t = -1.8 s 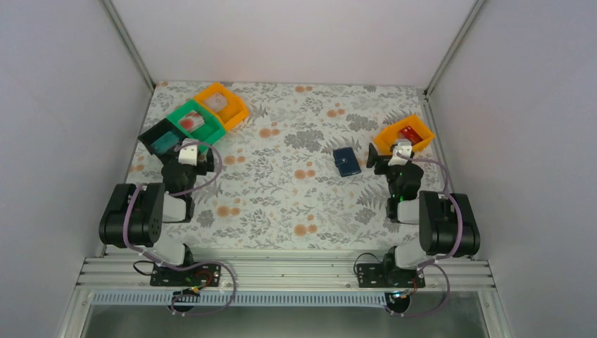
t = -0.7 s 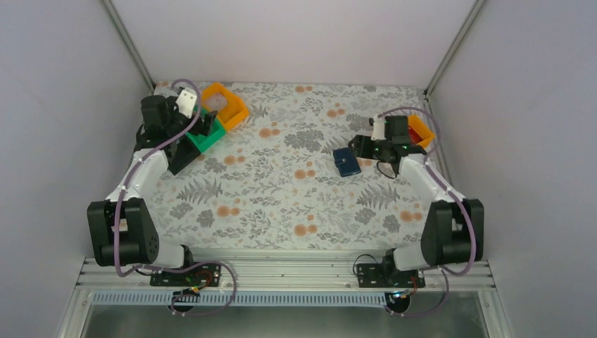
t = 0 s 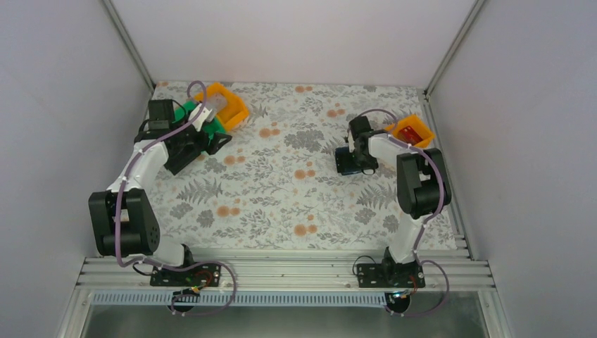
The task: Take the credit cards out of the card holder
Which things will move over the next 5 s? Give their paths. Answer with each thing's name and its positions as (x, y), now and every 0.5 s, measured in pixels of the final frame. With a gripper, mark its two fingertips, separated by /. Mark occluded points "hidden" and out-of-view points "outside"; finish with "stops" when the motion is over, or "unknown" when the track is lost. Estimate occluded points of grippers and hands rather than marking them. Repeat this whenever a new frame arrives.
blue card holder: (347, 162) (341, 160) (327, 152) (283, 132) (267, 133) (267, 132) (269, 131) (272, 132) (276, 141) (280, 149) (281, 152)
robot's left gripper: (214, 120)/(231, 137) (218, 125)/(234, 141) (221, 115)/(238, 132) (252, 109)/(262, 125) (252, 114)/(263, 128) (260, 124)/(263, 130) (264, 126)/(267, 134) (269, 135)/(269, 136) (270, 140)/(270, 142) (271, 148)/(271, 150) (274, 151)/(273, 154)
robot's right gripper: (338, 169)/(363, 166) (339, 168)/(359, 165) (322, 163)/(340, 159) (273, 146)/(287, 135) (262, 149)/(276, 135) (265, 148)/(279, 134) (267, 146)/(280, 131) (267, 148)/(284, 129) (279, 150)/(297, 124) (294, 145)/(305, 117) (288, 150)/(294, 127)

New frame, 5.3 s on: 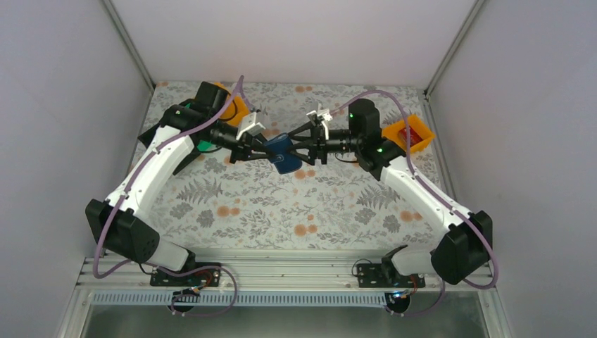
blue card holder: (283, 153) (283, 148) (283, 144) (282, 140) (281, 137) (282, 139) (281, 142) (279, 142) (274, 139) (274, 133) (274, 130)
robot's left gripper: (275, 152)/(275, 154) (275, 146)/(273, 157) (275, 150)/(275, 152) (274, 134)/(275, 136) (275, 133)/(276, 136) (275, 135)/(275, 137) (275, 138)/(276, 140) (272, 138)/(273, 140) (269, 138)/(270, 140) (267, 133)/(268, 135) (265, 126)/(266, 127)
robot's right gripper: (285, 150)/(288, 136) (286, 152)/(286, 150) (284, 152)/(285, 146) (288, 146)/(296, 132) (279, 150)/(286, 138) (281, 152)/(287, 138) (281, 153)/(285, 142) (277, 148)/(278, 145) (273, 149)/(273, 149) (259, 166)/(259, 165) (270, 163)/(279, 142)

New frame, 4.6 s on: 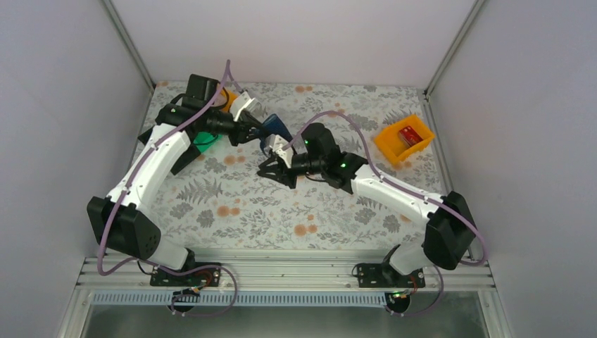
blue card holder: (275, 132) (273, 130) (271, 139) (269, 147) (268, 143) (265, 130) (256, 138) (260, 151) (262, 156) (260, 157) (256, 156)
robot's left gripper: (266, 129)/(267, 131) (265, 126)/(266, 128) (262, 134)/(262, 137) (258, 144)/(258, 147) (251, 128)/(256, 151) (224, 127)/(237, 153) (216, 133)/(235, 169) (225, 144)/(238, 179) (236, 135)/(245, 165) (245, 144)/(248, 163) (245, 155)/(247, 166)
robot's right gripper: (258, 173)/(259, 168) (277, 151)/(296, 125) (270, 148)/(287, 122) (265, 144)/(266, 140) (275, 134)/(276, 130) (267, 123)/(268, 120) (254, 127)/(255, 124) (264, 144)/(264, 140) (267, 149)/(267, 145) (266, 152)/(265, 147) (256, 150)/(255, 145)

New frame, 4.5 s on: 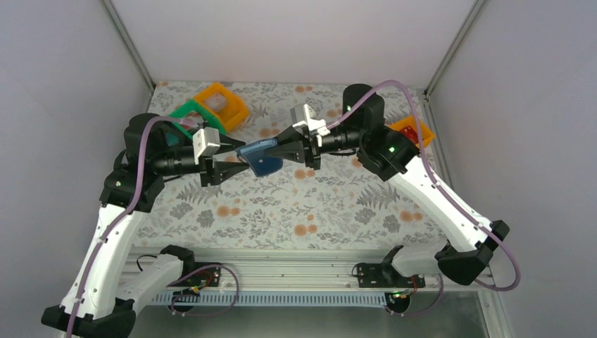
blue card holder: (260, 157) (256, 156) (251, 154) (245, 150) (230, 137) (222, 130) (229, 132) (236, 137) (242, 144) (244, 150) (245, 155)
white card with red circles: hidden hidden hidden hidden hidden hidden hidden hidden (258, 137) (259, 144) (260, 151)
robot's left gripper: (245, 145)/(249, 164) (245, 155)/(247, 167) (245, 160)/(247, 169) (244, 164)/(245, 165) (219, 148)/(220, 148) (216, 148)/(217, 148) (223, 150)/(223, 150) (231, 156)/(231, 156) (231, 153)/(241, 167) (235, 153)/(244, 168) (239, 163)/(239, 165)
robot's right gripper: (265, 152)/(264, 147) (255, 150)/(254, 145) (250, 150)/(249, 145) (247, 152)/(244, 135) (238, 141)/(250, 114) (218, 142)/(236, 120) (238, 132)/(252, 114) (242, 138)/(248, 126) (254, 139)/(254, 137) (251, 151)/(251, 149) (266, 152)/(266, 138)

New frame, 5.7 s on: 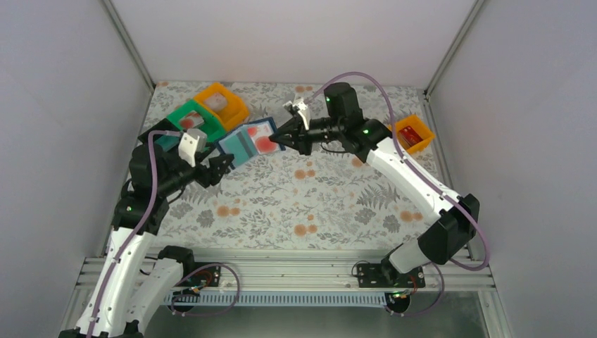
blue card holder: (250, 142) (248, 135) (236, 150) (239, 154) (238, 156) (239, 160) (240, 163) (243, 165) (246, 166) (251, 163) (263, 153)
white card with red circles: (263, 138) (258, 134) (242, 151) (245, 155) (244, 158) (243, 162) (245, 165) (246, 167) (246, 169) (245, 167) (234, 155)
robot's left gripper: (216, 144)/(233, 155) (230, 149)/(237, 157) (233, 155)/(237, 160) (233, 155)/(237, 161) (237, 156)/(239, 160) (238, 160)/(238, 160) (238, 162)/(238, 162) (238, 166)/(238, 167) (238, 168)/(238, 168) (236, 166)/(236, 166) (224, 153)/(224, 153)
robot's right gripper: (271, 137)/(271, 136) (263, 134)/(264, 134) (249, 152)/(249, 151) (253, 156)/(253, 155) (251, 158)/(251, 157) (252, 164)/(250, 153) (256, 159)/(256, 159) (258, 160)/(258, 159) (262, 160)/(262, 159) (266, 158)/(266, 158) (286, 140)/(286, 139)

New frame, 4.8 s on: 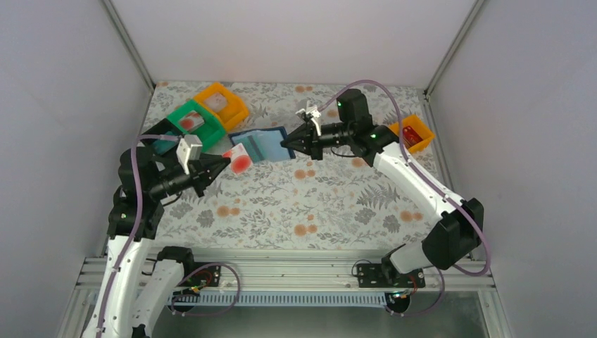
blue card holder: (262, 146) (264, 166) (269, 191) (271, 198) stops
white card with red circles: (238, 159) (229, 148) (230, 149) (235, 149) (243, 143) (251, 137) (244, 143) (227, 149) (218, 157) (200, 150) (193, 122)
robot's left gripper: (229, 158)/(229, 158) (220, 148)/(220, 148) (220, 148)/(220, 148) (225, 155)/(225, 155) (227, 159)/(227, 159) (199, 130)/(223, 156) (215, 152)/(215, 163) (218, 158)/(216, 162) (214, 157)/(214, 157) (201, 152)/(201, 152) (180, 105)/(180, 105)
robot's right gripper: (281, 143)/(281, 143) (275, 160)/(275, 159) (283, 181)/(293, 181) (264, 166)/(264, 141) (244, 163)/(243, 162) (257, 141)/(257, 141) (254, 146)/(254, 146) (232, 152)/(232, 152) (223, 163)/(223, 162) (239, 149)/(252, 142) (287, 120)/(312, 114)

